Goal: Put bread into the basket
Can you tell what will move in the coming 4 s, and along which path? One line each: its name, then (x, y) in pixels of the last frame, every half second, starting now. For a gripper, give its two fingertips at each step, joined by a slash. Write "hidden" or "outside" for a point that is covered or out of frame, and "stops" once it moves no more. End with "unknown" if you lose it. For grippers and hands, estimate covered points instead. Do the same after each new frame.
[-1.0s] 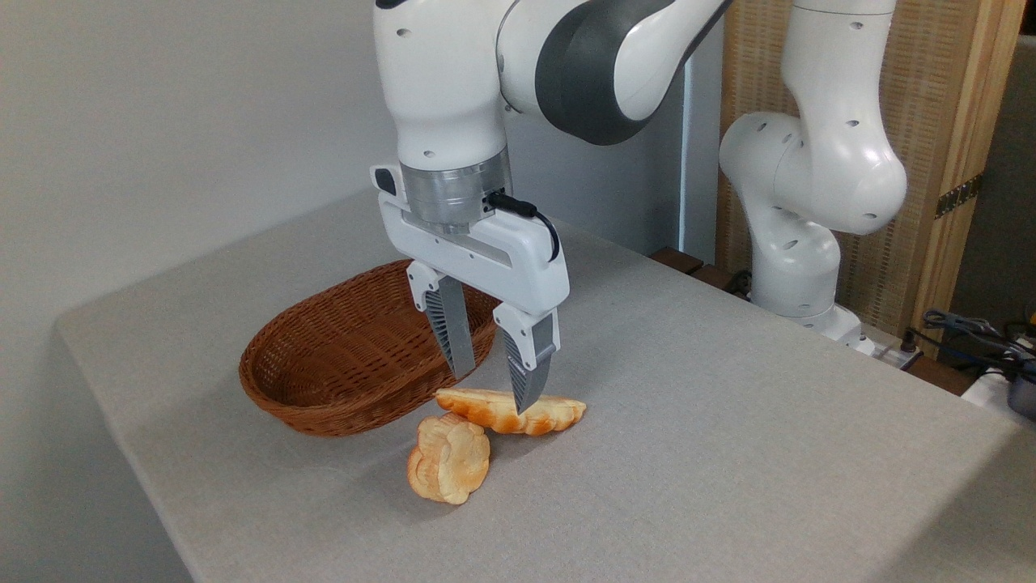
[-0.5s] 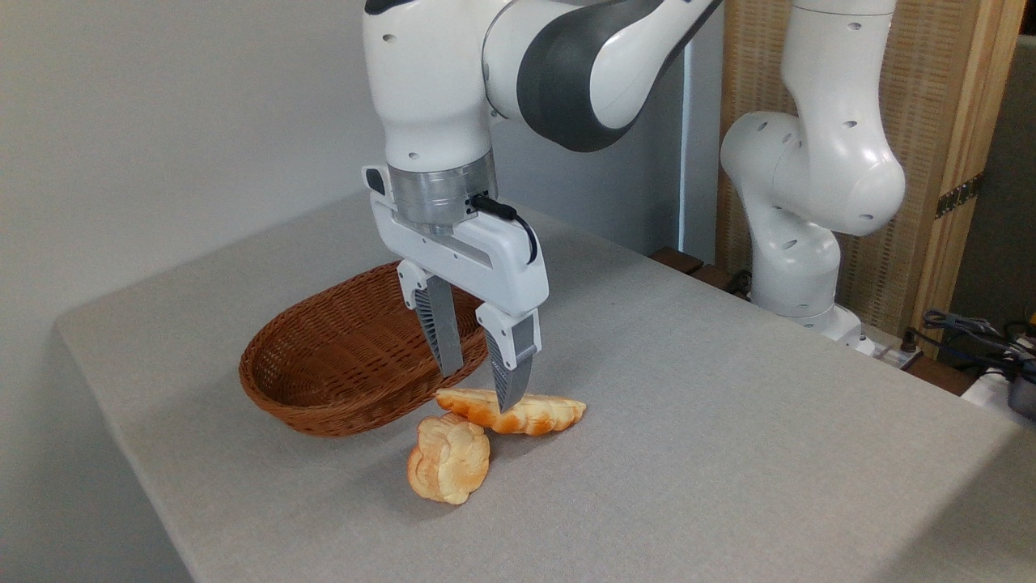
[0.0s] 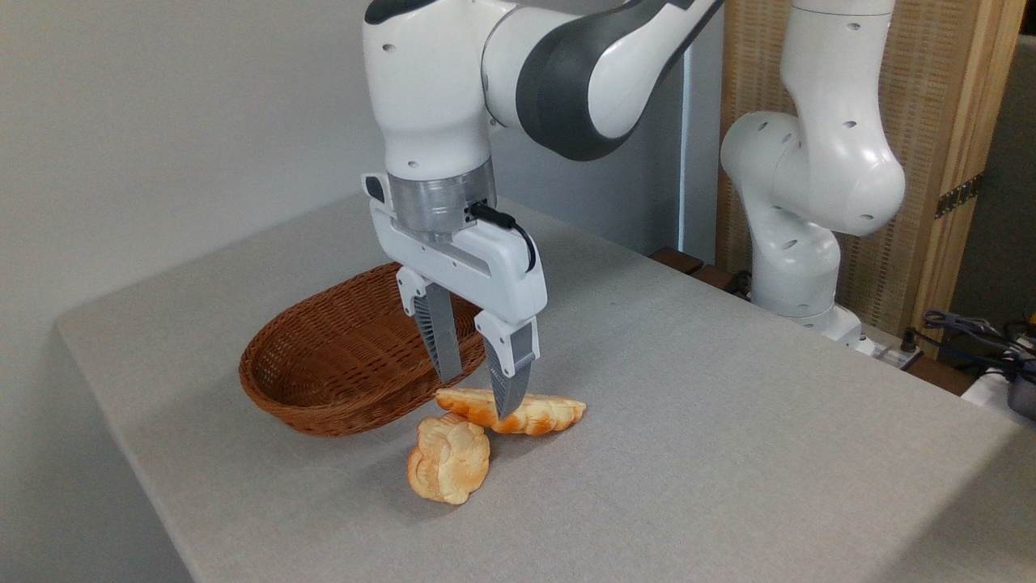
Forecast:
long golden croissant bread: (512, 411) (512, 413) (509, 412) (506, 407) (482, 359) (428, 299) (389, 301) (356, 318) (322, 335)
robot gripper: (448, 382)/(502, 421) (453, 398)/(505, 437) (460, 401)/(498, 436) (460, 395)/(492, 424) (438, 346)/(468, 373) (386, 283)/(419, 312) (373, 280)/(413, 312) (373, 292)/(419, 327) (372, 304)/(426, 342)

